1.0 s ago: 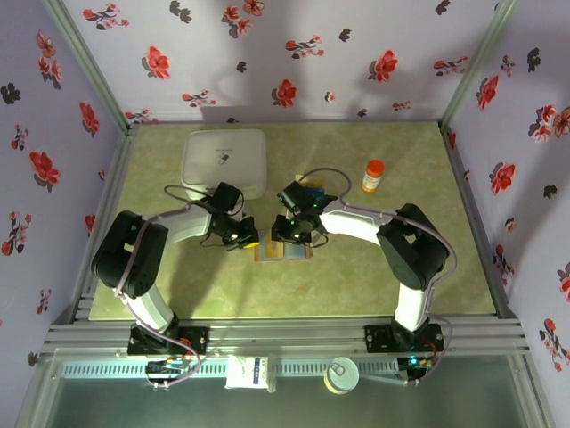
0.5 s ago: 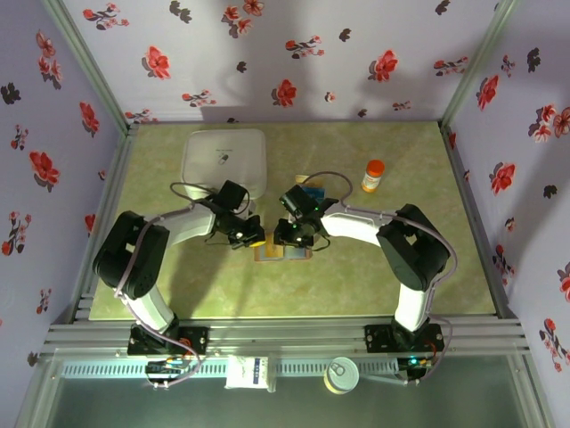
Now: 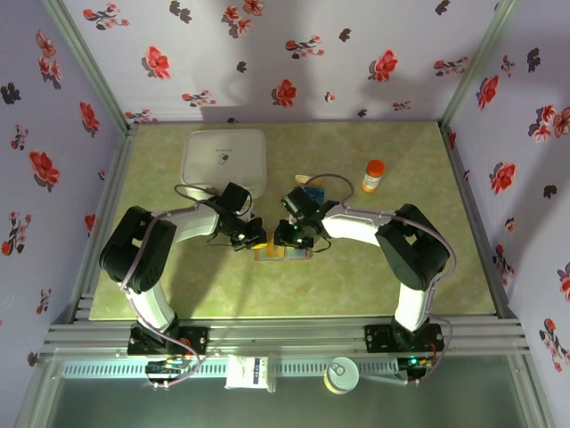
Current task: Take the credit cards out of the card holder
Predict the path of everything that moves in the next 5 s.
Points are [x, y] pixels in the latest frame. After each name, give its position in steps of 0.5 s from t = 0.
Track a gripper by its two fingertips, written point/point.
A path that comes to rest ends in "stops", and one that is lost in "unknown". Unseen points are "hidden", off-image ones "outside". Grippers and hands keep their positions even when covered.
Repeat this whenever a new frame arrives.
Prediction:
yellow credit card: [274, 244] [274, 244] [275, 244] [275, 243] [280, 242] [288, 241] [298, 232] [313, 209] [317, 186] [310, 175] [309, 178]
robot's left gripper: [266, 244]/[266, 244] [266, 244]/[266, 244] [266, 244]/[266, 244] [266, 244]/[266, 244] [265, 245]/[265, 245] [264, 243]/[264, 243] [264, 239]/[264, 239] [261, 234]/[261, 234] [256, 235]/[256, 235] [249, 234]/[249, 234] [245, 233]/[245, 233]
robot's right gripper: [278, 243]/[286, 244] [278, 242]/[287, 244] [278, 241]/[284, 243] [280, 240]/[282, 241] [286, 238]/[287, 239] [292, 238]/[293, 238] [300, 229]/[300, 228] [314, 207]/[314, 206] [318, 181]/[318, 181] [309, 172]/[309, 171] [310, 175]/[311, 172]

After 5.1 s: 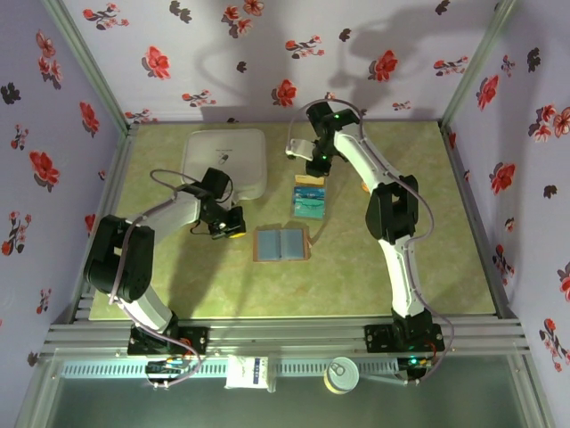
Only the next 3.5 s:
robot's left gripper: [243, 233]/[243, 233] [204, 221]/[234, 215] [179, 215]/[212, 210] [148, 210]/[181, 203] [142, 217]/[174, 209] [157, 203]/[188, 201] stops
robot's right gripper: [311, 174]/[312, 171] [321, 172]/[332, 157] [336, 194]/[362, 177] [371, 205]/[403, 201] [383, 198]/[414, 200] [381, 196]/[412, 200] [382, 194]/[413, 198] [386, 193]/[416, 200]

